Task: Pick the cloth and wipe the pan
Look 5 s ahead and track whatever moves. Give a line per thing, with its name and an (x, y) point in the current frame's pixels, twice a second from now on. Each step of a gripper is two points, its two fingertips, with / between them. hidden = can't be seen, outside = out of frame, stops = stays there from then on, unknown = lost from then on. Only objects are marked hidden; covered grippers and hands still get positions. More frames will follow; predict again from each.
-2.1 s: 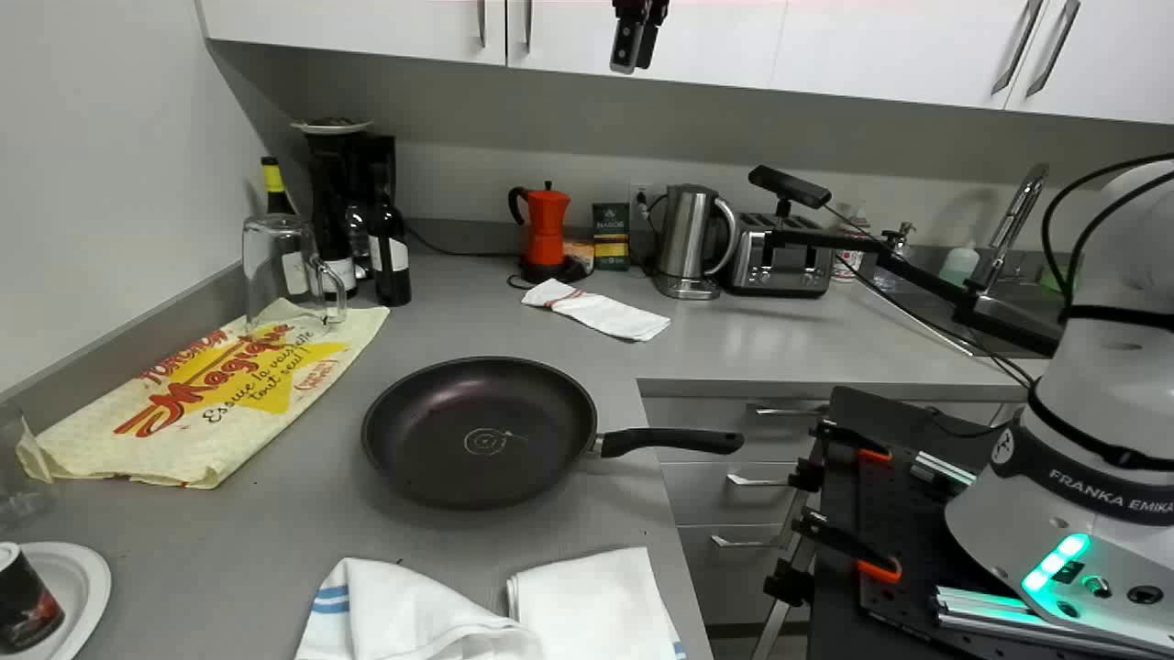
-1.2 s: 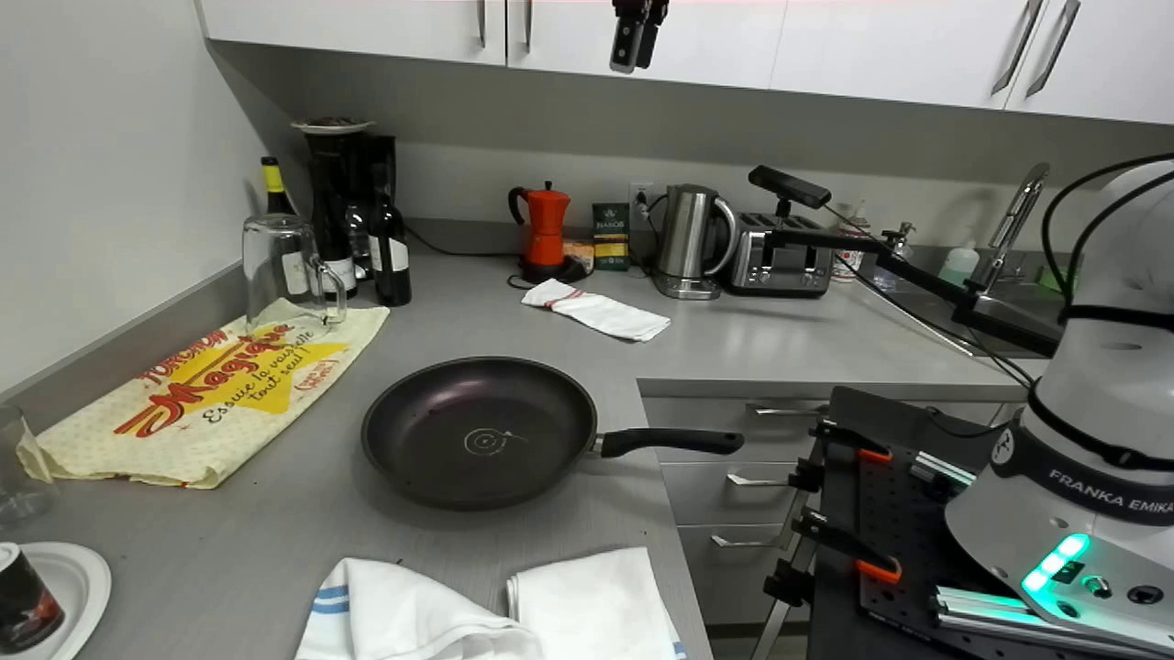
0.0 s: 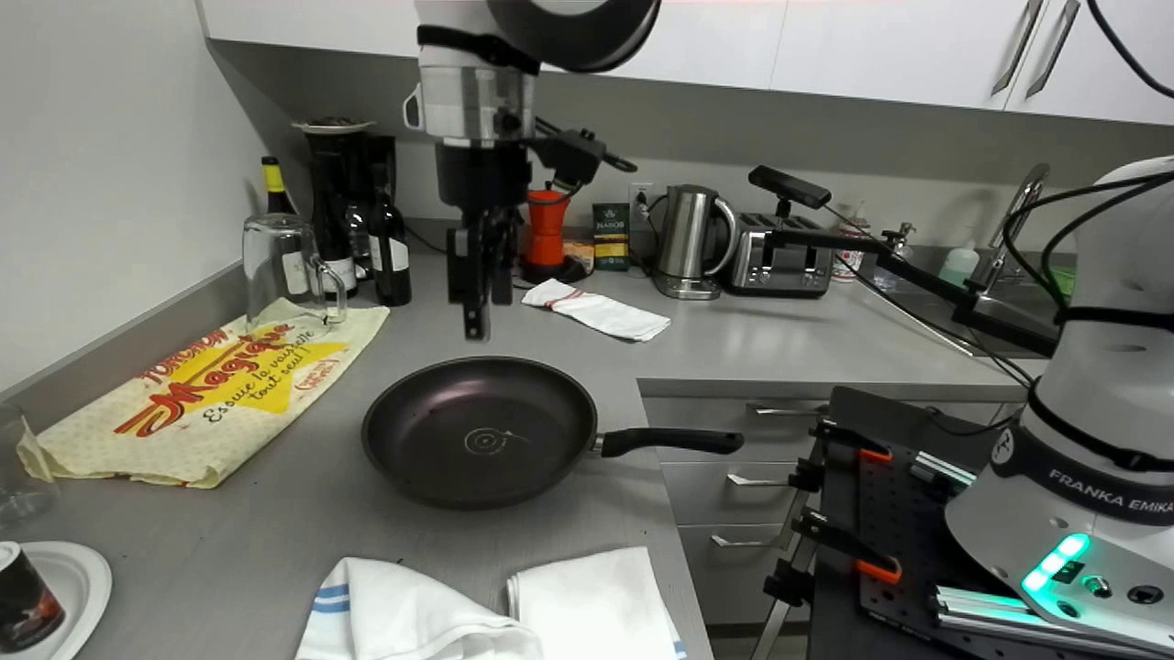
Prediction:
white cloth with blue stripes: (411, 623) (411, 623) (411, 623) (411, 623) (411, 623) (411, 623) (412, 625) (413, 627) (396, 614) (393, 468) (456, 399)
gripper: (501, 303)/(479, 339) (441, 404)/(404, 457) (419, 468)/(371, 538) (431, 506)/(385, 579) (440, 534)/(391, 610) (432, 568)/(374, 648) (443, 593)/outside (439, 618)/outside (401, 600)/(388, 616) (390, 441)/(377, 451) (431, 300)/(421, 306)

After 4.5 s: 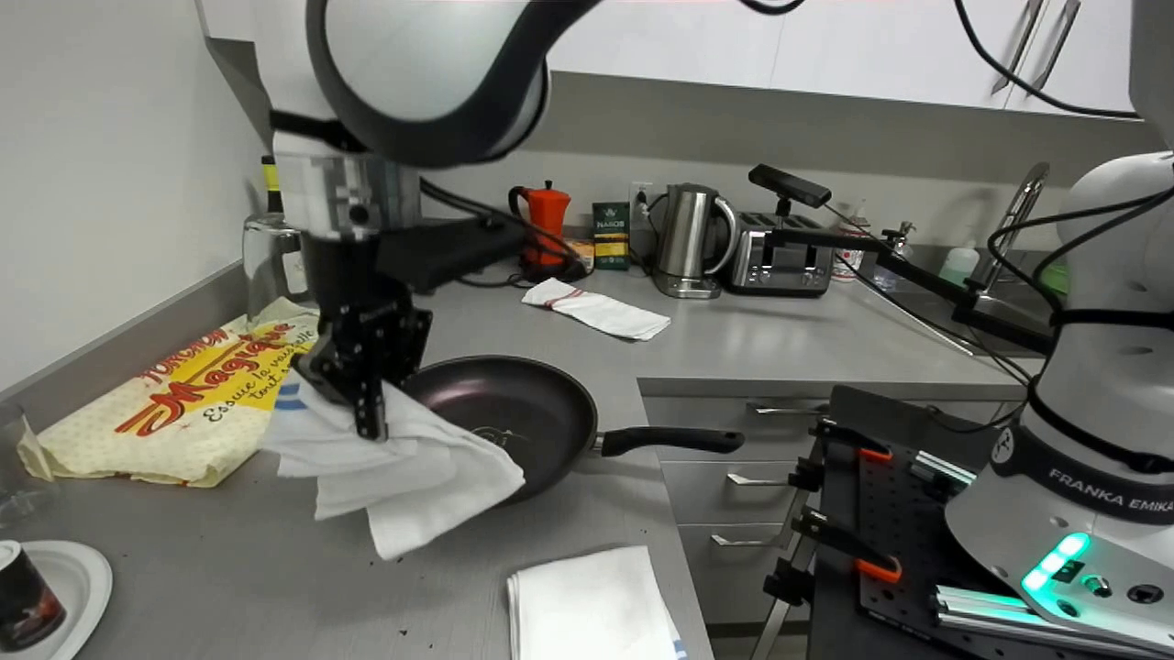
white cloth with blue stripes: (393, 458) (460, 394) (521, 344) (528, 368) (520, 362) (519, 370) (520, 379) (521, 387) (502, 412) (478, 442) (457, 468)
gripper: (391, 428)/(377, 438) (438, 297)/(428, 303) (518, 325)/(513, 334) (525, 352)/(521, 362) (516, 341)/(513, 350) (515, 353)/(512, 362) (523, 364)/(519, 373) (521, 370)/(517, 379) (513, 399)/(508, 408) (474, 440)/(466, 448) (456, 470)/(446, 478)

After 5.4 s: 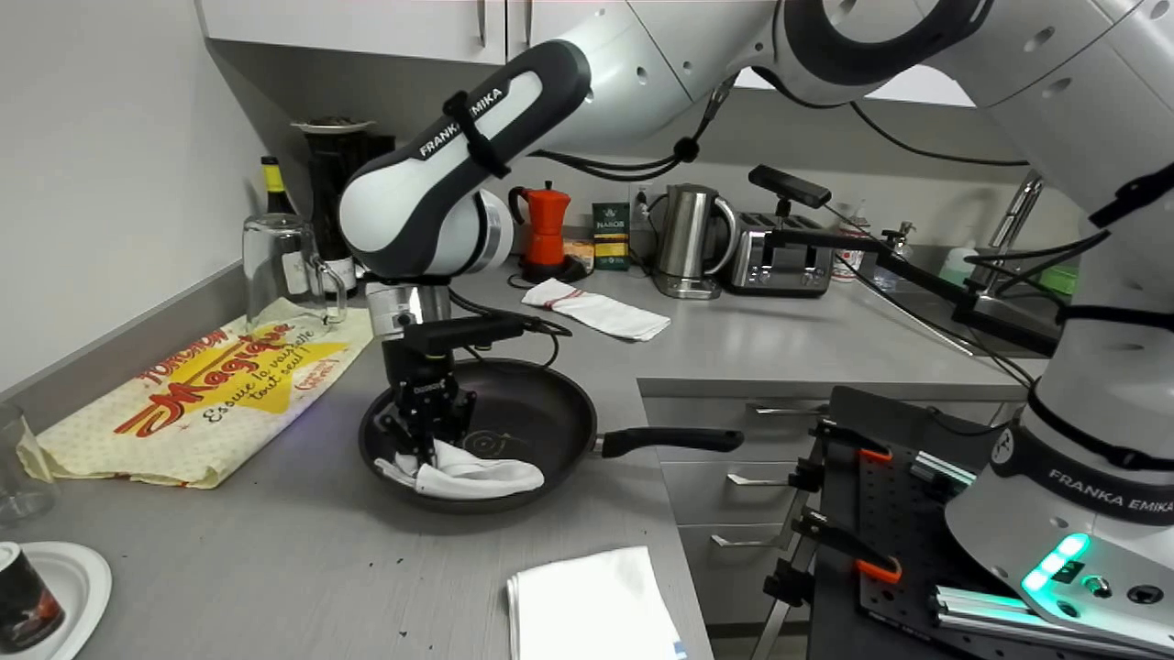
white cloth with blue stripes: (459, 471) (438, 457) (398, 484) (398, 524) (414, 569) (424, 604) (424, 616) stops
gripper: (451, 480)/(439, 485) (435, 450)/(423, 454) (387, 434)/(371, 439) (402, 554)/(388, 570) (418, 583)/(408, 601) (418, 558)/(395, 597) (423, 484)/(370, 564) (478, 357)/(432, 414) (582, 222)/(550, 254) (696, 202)/(676, 233) (741, 223)/(724, 253)

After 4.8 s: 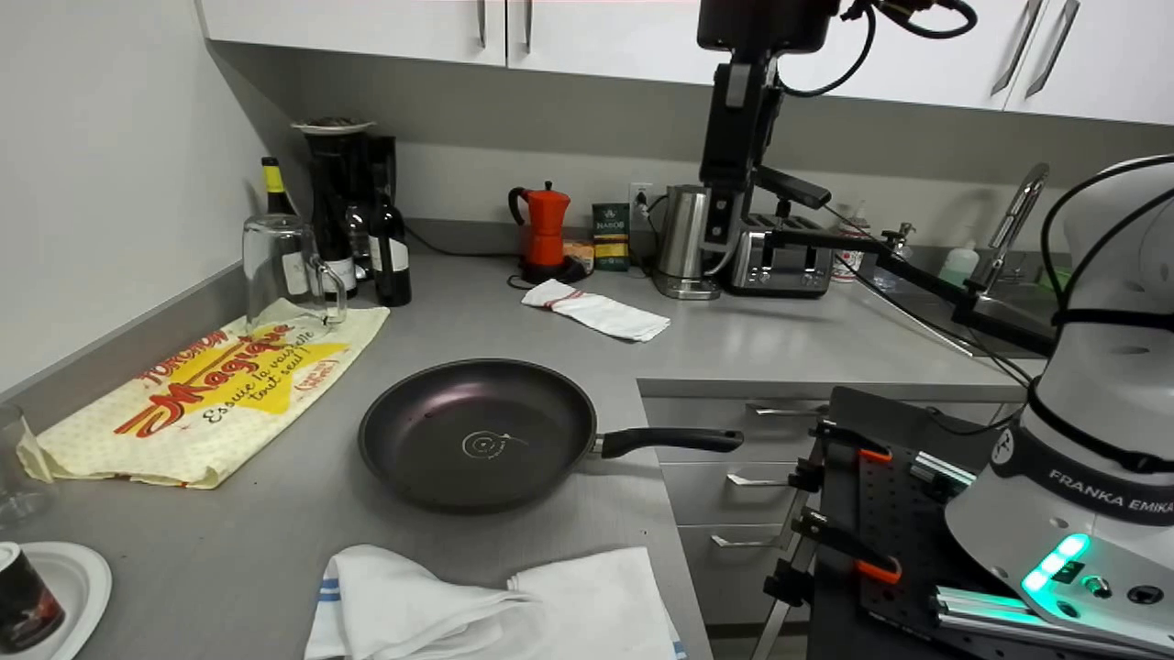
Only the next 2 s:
gripper: (728, 215)/(709, 246) (752, 226)/(736, 255) stops

